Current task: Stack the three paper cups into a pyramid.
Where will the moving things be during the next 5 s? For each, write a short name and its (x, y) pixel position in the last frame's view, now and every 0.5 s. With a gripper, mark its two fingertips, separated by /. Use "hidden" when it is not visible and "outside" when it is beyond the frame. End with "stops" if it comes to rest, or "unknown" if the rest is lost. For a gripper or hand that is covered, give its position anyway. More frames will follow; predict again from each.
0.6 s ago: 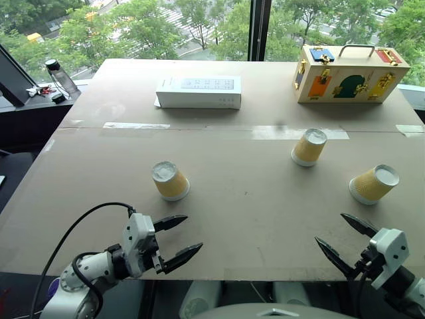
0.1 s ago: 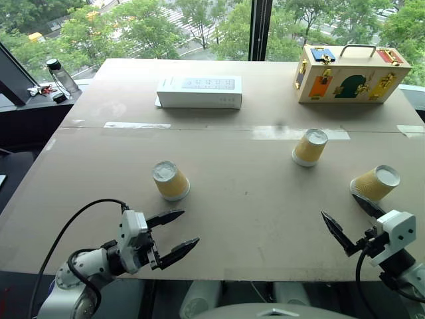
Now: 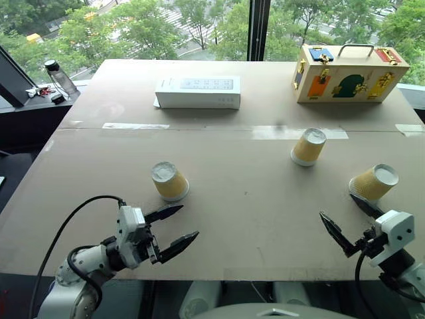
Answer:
yellow paper cup: (171, 181) (174, 180) (177, 179) (216, 177) (224, 178) (224, 178) (223, 179) (222, 179) stops
yellow paper cup: (373, 185) (373, 185) (373, 185) (373, 185) (373, 185) (375, 184) (335, 183) (261, 182) (249, 185) stops
left gripper: (184, 205)/(199, 232) (180, 182)/(195, 201) (175, 159)/(191, 169) (219, 158)/(230, 173) (223, 166)/(230, 192) (215, 178)/(220, 213) (201, 186)/(209, 220) (169, 191)/(179, 218) (168, 193)/(179, 222) (172, 191)/(182, 223) (171, 193)/(182, 225)
right gripper: (319, 212)/(349, 193) (300, 222)/(324, 195) (280, 232)/(299, 197) (288, 226)/(313, 196) (322, 203)/(357, 185) (365, 175)/(405, 171) (325, 180)/(350, 172) (254, 186)/(271, 166) (243, 192)/(258, 168) (270, 158)/(289, 128) (294, 139)/(315, 126)

